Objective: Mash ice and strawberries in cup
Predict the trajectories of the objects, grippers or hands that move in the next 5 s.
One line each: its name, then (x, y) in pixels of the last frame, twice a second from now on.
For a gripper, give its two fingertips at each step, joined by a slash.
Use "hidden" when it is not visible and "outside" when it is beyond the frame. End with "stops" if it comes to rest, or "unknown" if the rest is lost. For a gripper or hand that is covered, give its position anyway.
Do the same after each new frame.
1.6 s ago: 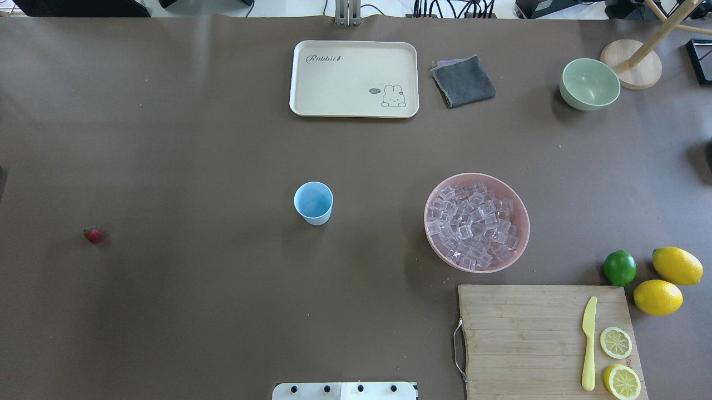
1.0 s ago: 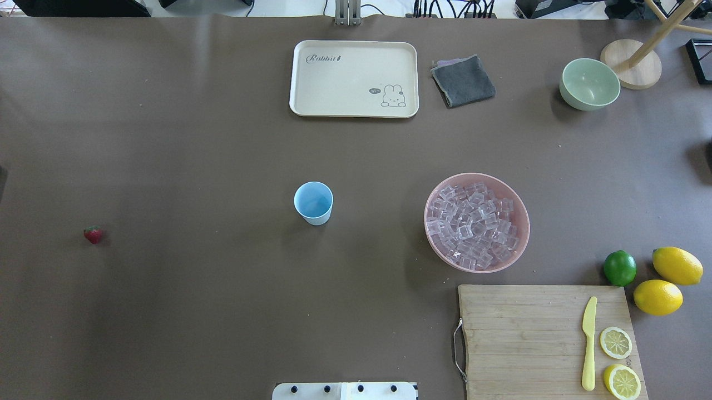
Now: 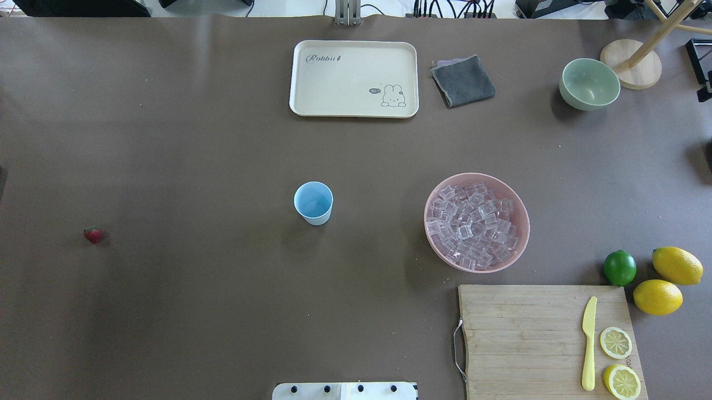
robot's right gripper: (699, 99)/outside (583, 110)/(629, 109) (495, 135)/(541, 140) (459, 170)/(505, 172) (444, 202)/(489, 201) (447, 220)/(489, 217) (453, 234)/(483, 230) (454, 238)/(480, 235) (463, 233)/(478, 230) (461, 217)/(473, 214) (426, 193)/(438, 191)

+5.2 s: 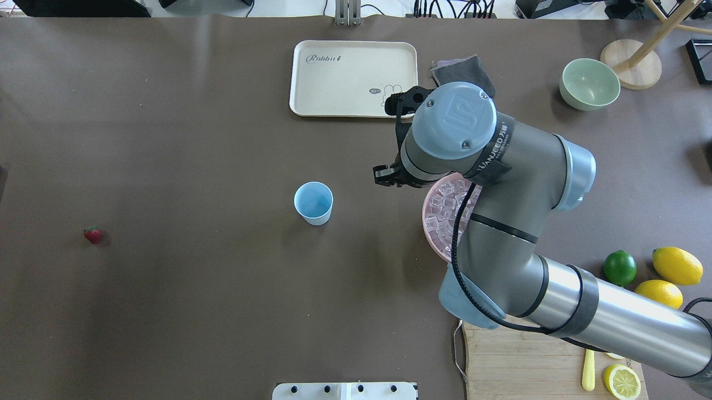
robot's right gripper: (402, 183)/(414, 181) (340, 170)/(353, 169) (311, 185)/(324, 184) (306, 196)/(318, 195) (299, 194)/(328, 193) (336, 192)/(382, 190) (416, 193)/(461, 193) (439, 218)/(485, 218) (444, 226)/(488, 224) (456, 218)/(497, 209) (460, 217)/(496, 209)

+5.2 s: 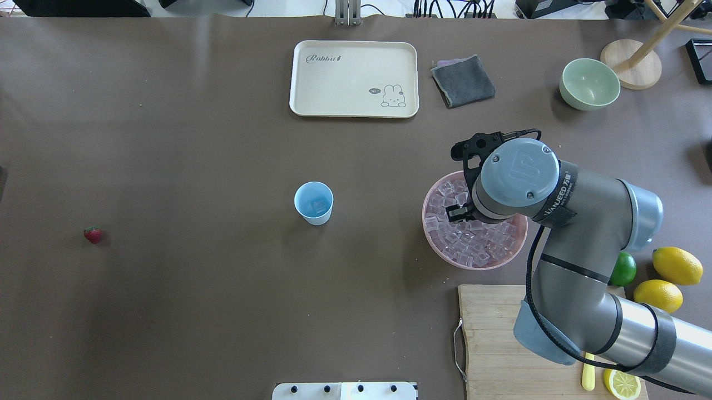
robot's right gripper: (462, 217)/(496, 209) (469, 217)/(490, 211) (473, 216)/(494, 209) (473, 218)/(493, 212) (465, 218)/(485, 211) (466, 217)/(484, 211) (471, 212)/(481, 209) (447, 193)/(458, 190) (368, 173)/(379, 171) (314, 186)/(325, 185) (308, 195)/(319, 193)

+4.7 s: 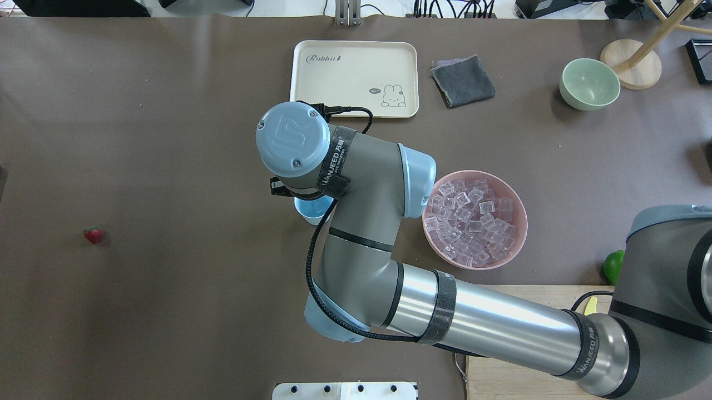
robot's right gripper: (310, 191)/(321, 190) (309, 194)/(320, 193) (295, 192)/(330, 189) (345, 187)/(385, 185) (416, 188)/(453, 183) (452, 191)/(485, 183) (452, 202)/(477, 195) (453, 204)/(472, 198) (454, 203)/(470, 199) (457, 202)/(468, 199) (453, 187)/(465, 184)

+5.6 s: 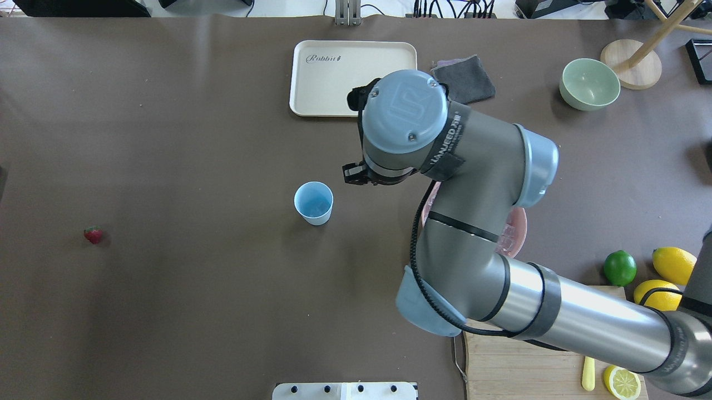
robot's left gripper: outside outside outside outside outside outside outside/(8, 186) (43, 224)/(84, 226) (77, 228)/(115, 231) (81, 229)/(113, 232) (83, 227)/(97, 228)
robot's right gripper: (381, 179)/(393, 176) (316, 201)/(328, 199) (305, 203)/(317, 201) (302, 188)/(323, 186) (370, 165)/(415, 158) (498, 133)/(542, 121) (625, 108)/(665, 92) (692, 106)/outside outside outside outside

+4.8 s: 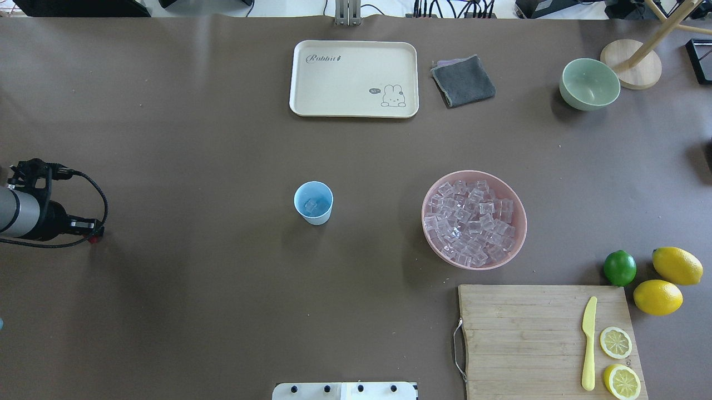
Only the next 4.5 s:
red strawberry: (93, 236) (95, 227) (142, 204) (217, 178) (281, 200) (310, 205) (314, 207) stops
robot's left gripper: (83, 229)/(103, 231) (85, 223)/(99, 224) (138, 195)/(152, 196) (209, 173)/(225, 172) (278, 196)/(294, 194) (300, 200)/(315, 197) (301, 197)/(317, 194) (275, 192)/(318, 184) (170, 169)/(214, 168) (52, 163)/(95, 167)

